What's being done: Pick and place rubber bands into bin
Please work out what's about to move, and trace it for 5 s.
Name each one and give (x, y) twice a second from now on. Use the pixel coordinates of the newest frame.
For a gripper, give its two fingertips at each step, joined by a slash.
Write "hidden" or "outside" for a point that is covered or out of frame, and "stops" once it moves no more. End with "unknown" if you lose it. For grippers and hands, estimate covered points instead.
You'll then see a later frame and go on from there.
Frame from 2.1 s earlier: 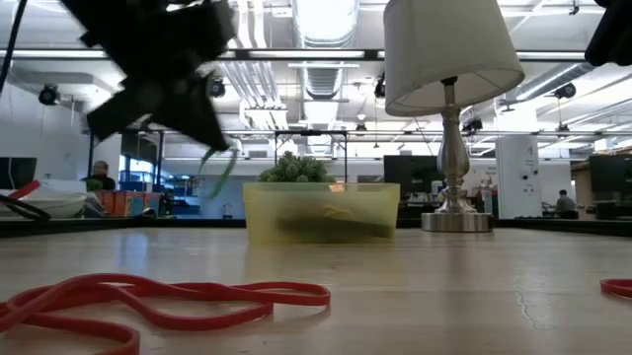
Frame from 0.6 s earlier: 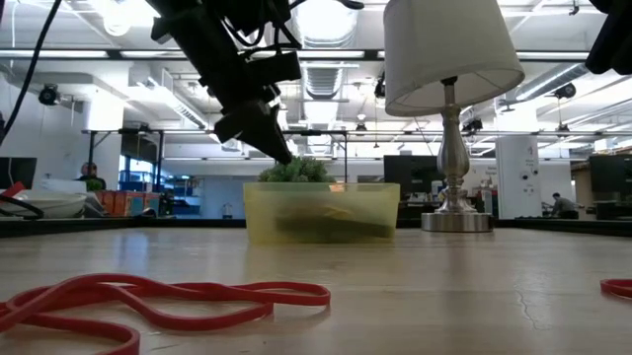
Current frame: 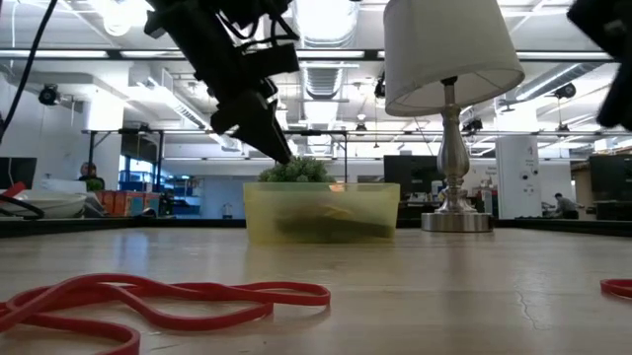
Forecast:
red rubber band: (622, 288) (622, 288) (620, 288) (618, 288) (555, 252) (450, 191) (346, 130) (342, 160) (338, 189) (329, 211) (329, 211)
robot's left gripper: (286, 154)/(285, 160) (275, 147)/(270, 153) (275, 137)/(268, 142) (261, 152)/(253, 158) (247, 143)/(235, 148) (206, 146)/(188, 150) (184, 149)/(161, 154) (179, 160)/(155, 166) (180, 160)/(157, 167) (139, 150)/(93, 145) (87, 165)/(7, 150)
robot's right gripper: (625, 124)/(606, 122) outside outside outside (570, 114)/(570, 114) (384, 5)/(384, 5) (324, 87)/(324, 87) (328, 136)/(328, 136) (337, 153)/(338, 152) (393, 155)/(384, 154) (541, 135)/(512, 138)

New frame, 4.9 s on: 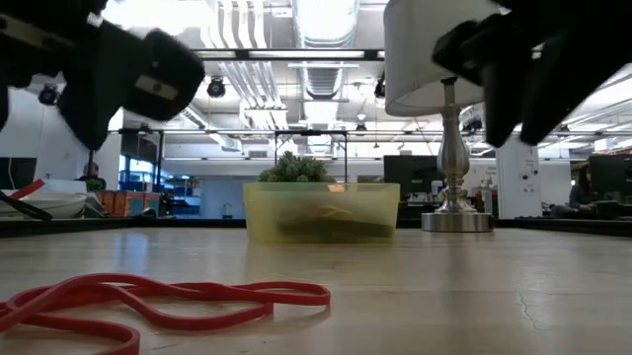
green rubber band: hidden hidden hidden hidden hidden (24, 217) (220, 119) (306, 133) (308, 163) (303, 182) (302, 210)
robot's left gripper: (98, 143)/(21, 128) (23, 224)/outside outside outside outside (1, 271)/(0, 271) (263, 87)/(263, 87) (313, 114)/(313, 114) (305, 147)/(305, 147) (298, 152)/(299, 156) (290, 159)/(289, 165)
robot's right gripper: (517, 144)/(490, 147) (584, 102)/(554, 103) (587, 115)/(566, 115) (581, 125)/(561, 124) (582, 138)/(563, 136) (586, 164)/(568, 161) (585, 159)/(567, 157) (584, 159)/(567, 157) (584, 159)/(567, 157) (585, 162)/(568, 159) outside

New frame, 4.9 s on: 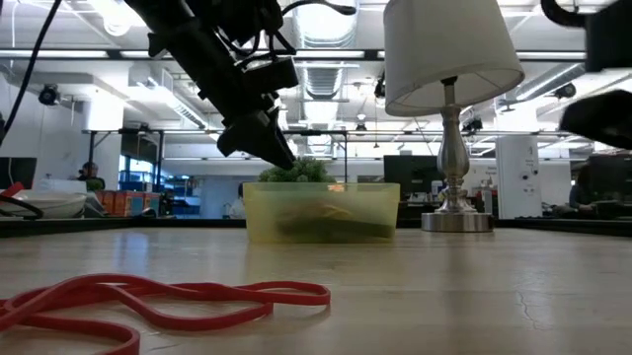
red rubber band: hidden hidden hidden hidden hidden hidden hidden (350, 101) (337, 160) (347, 191) (332, 206)
robot's left gripper: (290, 159)/(289, 165) (289, 161)/(289, 166) (288, 162)/(287, 168) (287, 162)/(287, 168) (287, 162)/(287, 168) (286, 161)/(286, 166) (277, 122)/(279, 128) (233, 136)/(230, 144) (188, 146)/(179, 156) (188, 144)/(179, 154) (190, 142)/(181, 151)
robot's right gripper: outside outside outside outside outside (512, 131)/(512, 131) (412, 26)/(412, 26) (355, 52)/(355, 52) (332, 114)/(332, 114) (349, 166)/(349, 166) (349, 176)/(349, 175)

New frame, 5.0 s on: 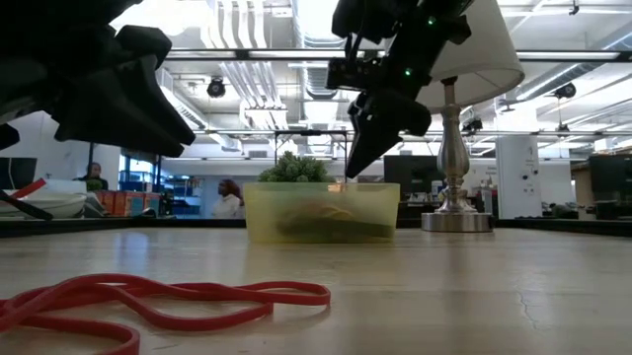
red rubber band: (170, 294) (170, 294) (170, 294) (170, 294) (168, 292) (165, 285) (159, 284) (151, 273) (179, 266) stops
red rubber band: (117, 314) (117, 314) (117, 314) (117, 314) (113, 310) (109, 297) (103, 300) (95, 291) (126, 275) stops
robot's left gripper: (190, 142)/(181, 151) (136, 150)/(107, 152) (54, 209)/outside (126, 204)/(74, 207) (158, 267)/(110, 279) (152, 285)/(109, 297) (138, 284)/(117, 290) (115, 271)/(113, 271) (176, 211)/(164, 215) (154, 228)/(118, 240) (112, 264)/(74, 274)
robot's right gripper: (349, 176)/(349, 175) (357, 168)/(354, 164) (402, 146)/(395, 143) (460, 110)/(452, 107) (469, 99)/(461, 97) stops

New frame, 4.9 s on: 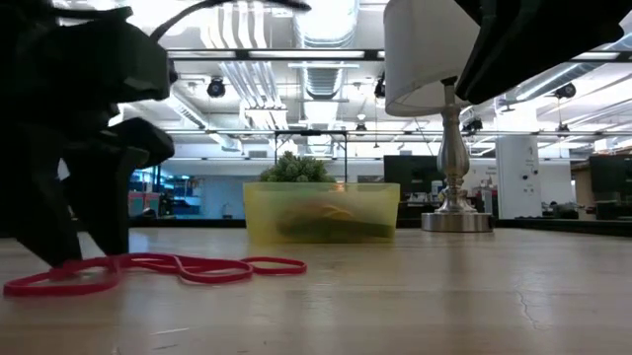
red rubber band: (179, 266) (177, 266) (205, 250) (252, 191) (286, 135) (294, 155) (304, 190) (312, 204) stops
robot's left gripper: (117, 258)/(78, 268) (97, 269)/(79, 274) (158, 233)/(158, 233) (239, 108)/(239, 108) (279, 65)/(279, 65) (288, 94)/(288, 94) (292, 167)/(292, 167) (301, 170)/(300, 174) (275, 166)/(270, 171) (233, 155)/(216, 159) (201, 218)/(172, 225)
robot's right gripper: (469, 101)/(461, 99) (468, 101)/(462, 99) (469, 101)/(462, 99) (470, 108)/(464, 105) (471, 109)/(464, 107) (473, 113)/(466, 111) (474, 117)/(467, 114) (477, 123)/(469, 120) stops

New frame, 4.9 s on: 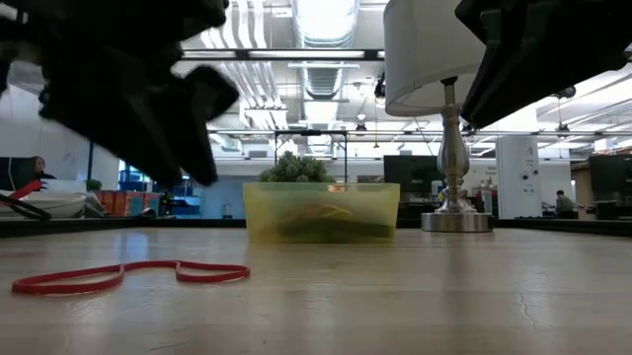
red rubber band: (129, 277) (129, 277) (131, 276) (170, 254) (229, 173) (291, 112) (310, 155) (315, 181) (319, 196) (322, 205) (322, 205)
robot's left gripper: (209, 183)/(183, 185) (185, 273)/(155, 283) (167, 290)/(157, 293) (195, 267)/(195, 267) (243, 141)/(243, 141) (300, 72)/(300, 72) (315, 121)/(315, 121) (316, 136)/(317, 137) (319, 109)/(322, 113) outside outside
robot's right gripper: (473, 123)/(466, 120) (473, 124)/(466, 121) (472, 123)/(465, 121) (472, 123)/(465, 120) (473, 124)/(466, 121) (472, 124)/(465, 121) (472, 125)/(465, 122) (472, 124)/(465, 122) (451, 77)/(444, 75) outside outside

